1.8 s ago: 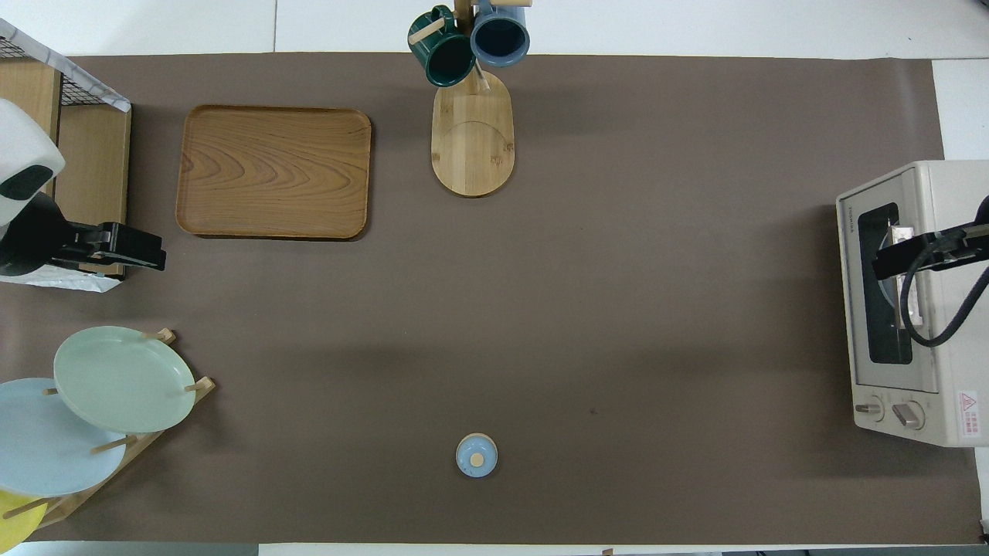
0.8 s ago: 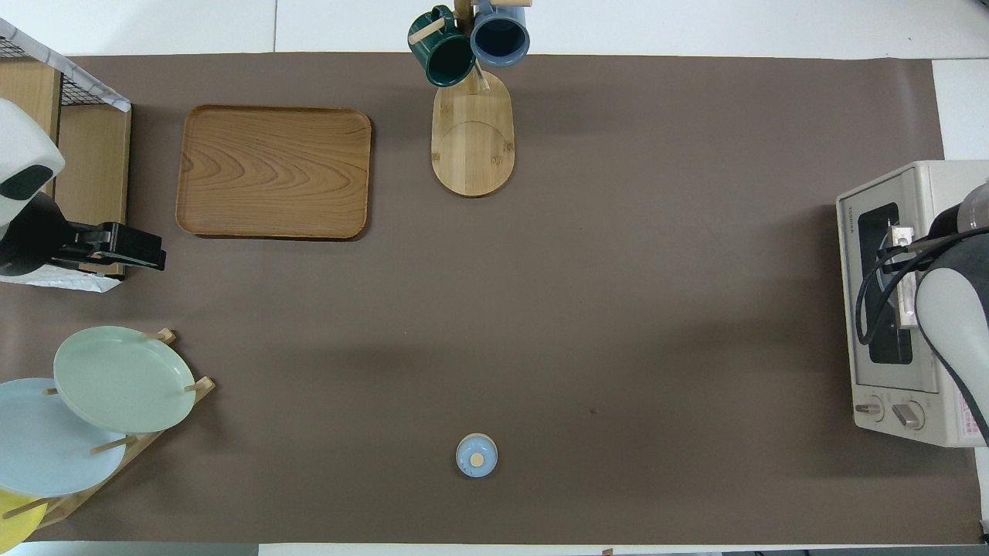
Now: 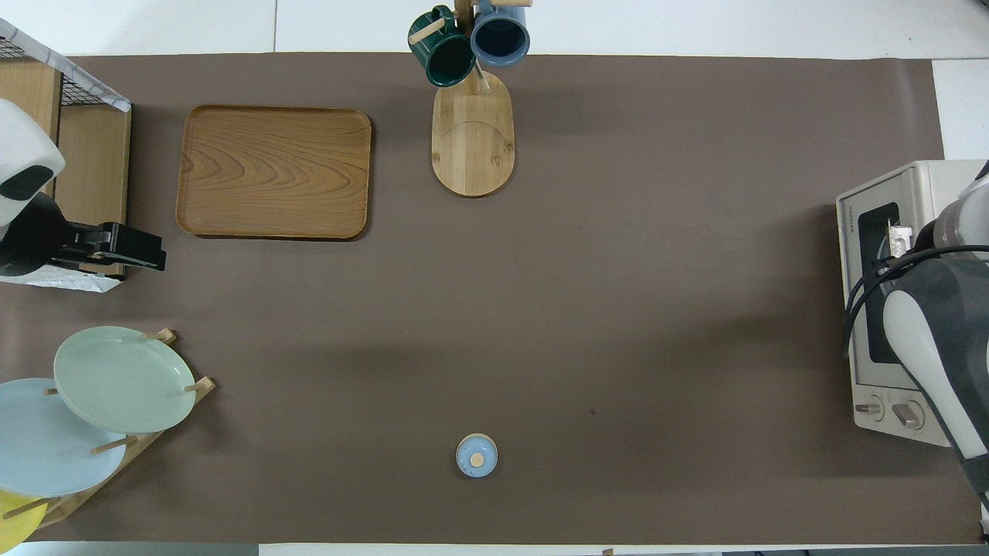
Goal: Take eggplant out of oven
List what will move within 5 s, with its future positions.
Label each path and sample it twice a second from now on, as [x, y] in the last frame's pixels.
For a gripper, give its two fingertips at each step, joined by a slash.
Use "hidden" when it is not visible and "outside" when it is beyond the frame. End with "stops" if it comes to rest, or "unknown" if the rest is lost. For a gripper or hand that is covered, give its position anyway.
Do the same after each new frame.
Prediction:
toaster oven door: [887, 281] [847, 284] [808, 289] stops
light blue plate: hidden hidden hidden [921, 275] hidden hidden [861, 267] [763, 277] [651, 288] [528, 300] [488, 304]
dark purple eggplant: hidden hidden hidden hidden hidden hidden hidden hidden hidden [546, 302] [515, 301]
robot's right gripper: [903, 269]/[903, 269] [801, 263]/[801, 263] [750, 269]/[749, 269] [742, 272]/[741, 273] [746, 268]/[744, 269] [823, 266]/[790, 270] [810, 282]/[789, 286] [782, 281]/[779, 282] [597, 298]/[595, 299] [456, 297]/[455, 297] [445, 297]/[425, 294]

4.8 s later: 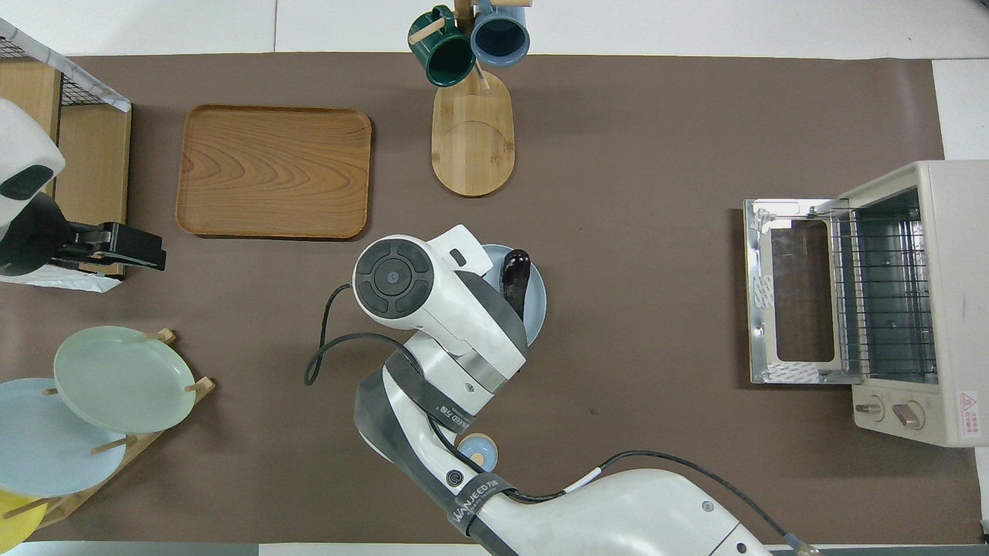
toaster oven door: [800, 290] [800, 290] [800, 290] [800, 290] [805, 289] [860, 284] [887, 281] stops
dark purple eggplant: [515, 301] hidden [507, 304] [507, 304] [507, 304] [506, 304] [489, 298] [337, 203] [253, 181] [264, 170] [270, 169]
robot's left gripper: [155, 258]/[73, 258] [155, 258]/[73, 258] [200, 253]/[119, 256] [464, 258]/[401, 272] [524, 282]/[473, 286] [515, 285]/[477, 285] [498, 272]/[473, 273] [347, 181]/[320, 183] [264, 159]/[240, 160] [270, 150]/[246, 150] [276, 143]/[222, 143]
robot's right gripper: [439, 298]/[436, 298] [494, 272]/[470, 270] [671, 265]/[671, 265] [724, 294]/[724, 294] [745, 293]/[744, 293] [865, 281]/[864, 281] [905, 286]/[904, 287] [941, 278]/[900, 286] [965, 255]/[883, 267] [967, 256]/[886, 265] [986, 257]/[903, 264]

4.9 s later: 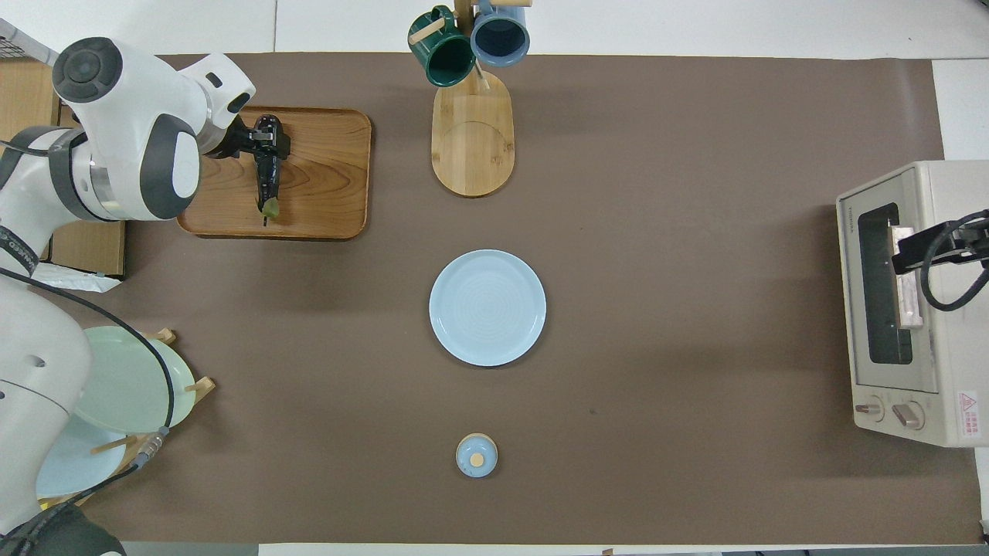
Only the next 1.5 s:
robot's left gripper: [278, 149]/[235, 148] [226, 136]/[163, 142] [152, 186]/[71, 193] [167, 255]/[87, 262]

